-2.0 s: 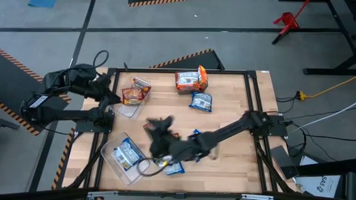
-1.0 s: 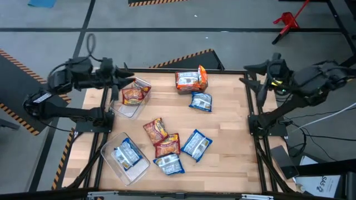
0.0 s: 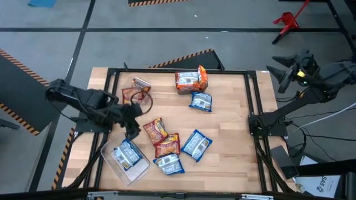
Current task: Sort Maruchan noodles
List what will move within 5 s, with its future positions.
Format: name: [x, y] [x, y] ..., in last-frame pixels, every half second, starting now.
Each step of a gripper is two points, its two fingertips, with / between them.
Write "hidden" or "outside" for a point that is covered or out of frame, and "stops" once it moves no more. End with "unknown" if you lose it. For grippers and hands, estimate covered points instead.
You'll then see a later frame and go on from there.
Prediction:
robot's left gripper: [139, 127]/[141, 131] [138, 125]/[140, 129] [142, 123]/[143, 126] [140, 108]/[142, 111] [140, 116]/[142, 119] [143, 136]/[145, 140] [138, 151]/[140, 155] [128, 158]/[130, 162] [132, 160]/[135, 164] [131, 160]/[135, 166] [129, 158]/[134, 166]
robot's right gripper: [265, 67]/[270, 58] [264, 68]/[269, 60] [264, 68]/[269, 60] [268, 71]/[272, 62] [264, 76]/[267, 68] stops

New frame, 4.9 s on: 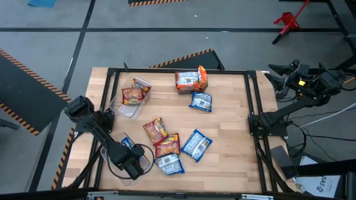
blue noodle packet: [127, 153] [127, 154] [128, 157] [132, 159] [135, 167] [136, 167] [139, 168] stops
robot's left gripper: [129, 158]/[134, 166] [129, 162]/[131, 165] [129, 163]/[129, 163] [132, 159]/[132, 159] [134, 168]/[134, 168] [135, 169]/[135, 169] [139, 169]/[139, 169] [136, 167]/[136, 167] [136, 168]/[136, 168] [130, 175]/[130, 175] [135, 171]/[135, 171]
robot's right gripper: [264, 73]/[268, 66] [264, 72]/[268, 65] [265, 72]/[269, 65] [265, 72]/[269, 65] [265, 71]/[269, 65] [265, 70]/[269, 64] [266, 68]/[271, 62] [262, 69]/[266, 64] [226, 89]/[231, 82] [180, 113]/[180, 104] [167, 138]/[162, 130]

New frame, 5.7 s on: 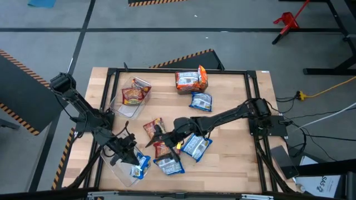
blue noodle packet: [140, 166] [141, 165] [141, 164] [139, 162] [134, 161] [133, 161] [133, 160] stops
robot's left gripper: [139, 165]/[139, 165] [140, 164]/[140, 164] [139, 164]/[139, 164] [139, 161]/[138, 162] [128, 150]/[128, 150] [126, 141]/[125, 141] [127, 140]/[126, 140] [124, 134]/[123, 134] [125, 141]/[125, 141] [125, 153]/[125, 153] [132, 155]/[132, 155]
robot's right gripper: [154, 161]/[146, 147] [148, 170]/[141, 156] [147, 165]/[143, 157] [144, 161]/[143, 160] [139, 157]/[139, 157] [130, 160]/[130, 160] [136, 164]/[136, 163] [128, 152]/[129, 144] [138, 147]/[138, 138] [161, 126]/[160, 117] [166, 121]/[167, 112]

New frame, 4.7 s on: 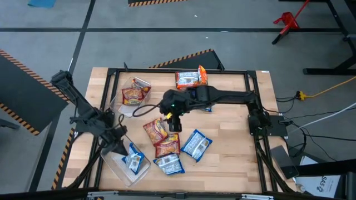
blue noodle packet: [196, 146] [196, 146] [196, 146] [196, 146] [196, 146] [196, 144] [193, 139] [189, 134] [188, 134] [188, 133] [175, 136]
clear plastic container: [125, 161] [124, 157] [122, 153] stops
robot's left gripper: [127, 155]/[127, 156] [133, 153]/[133, 153] [124, 153]/[124, 153] [127, 151]/[127, 151] [136, 132]/[136, 132] [137, 130]/[137, 130] [137, 129]/[137, 129] [137, 128]/[137, 128] [136, 127]/[136, 127] [137, 126]/[137, 126] [137, 124]/[137, 124]
robot's right gripper: [164, 121]/[164, 112] [167, 121]/[168, 112] [170, 119]/[171, 110] [191, 123]/[192, 114] [200, 147]/[200, 137] [200, 159]/[198, 146] [197, 154]/[195, 141] [192, 147]/[189, 137] [187, 146]/[184, 136] [187, 142]/[186, 138] [181, 134]/[181, 134]

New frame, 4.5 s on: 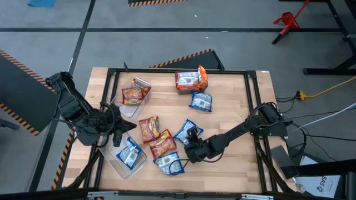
blue noodle packet: [188, 133] [175, 136] [148, 143] [130, 153] [122, 164] [126, 158] [126, 161] [129, 152] stops
robot's left gripper: [137, 126]/[137, 126] [137, 124]/[137, 124] [135, 119]/[135, 119] [132, 113]/[132, 113] [132, 112]/[132, 112] [132, 112]/[132, 112] [132, 109]/[132, 109] [132, 109]/[132, 109] [132, 109]/[132, 109] [129, 103]/[129, 103] [127, 100]/[127, 100]
robot's right gripper: [187, 142]/[186, 138] [181, 134]/[181, 134] [151, 139]/[151, 139] [129, 159]/[129, 159] [124, 163]/[124, 163] [127, 154]/[127, 154] [133, 152]/[133, 149] [136, 139]/[136, 132] [185, 106]/[186, 99] [202, 107]/[205, 101] [201, 112]/[206, 101]

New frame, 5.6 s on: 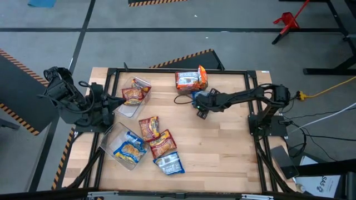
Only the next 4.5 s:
blue noodle packet: [201, 100] [185, 107] [162, 119] [138, 130] [130, 137] [123, 143] [118, 140] stops
robot's left gripper: [127, 100]/[127, 100] [127, 100]/[127, 100] [127, 100]/[127, 100] [126, 99]/[126, 99] [126, 99]/[126, 99] [126, 98]/[126, 98] [126, 98]/[126, 98] [126, 98]/[126, 98] [127, 103]/[127, 103] [126, 112]/[126, 112]
robot's right gripper: [202, 105]/[206, 99] [200, 106]/[200, 105] [177, 113]/[177, 113] [148, 126]/[148, 126] [123, 140]/[123, 140] [125, 135]/[125, 134] [127, 140]/[127, 132] [165, 137]/[164, 129] [193, 153]/[194, 144] [178, 168]/[184, 161]

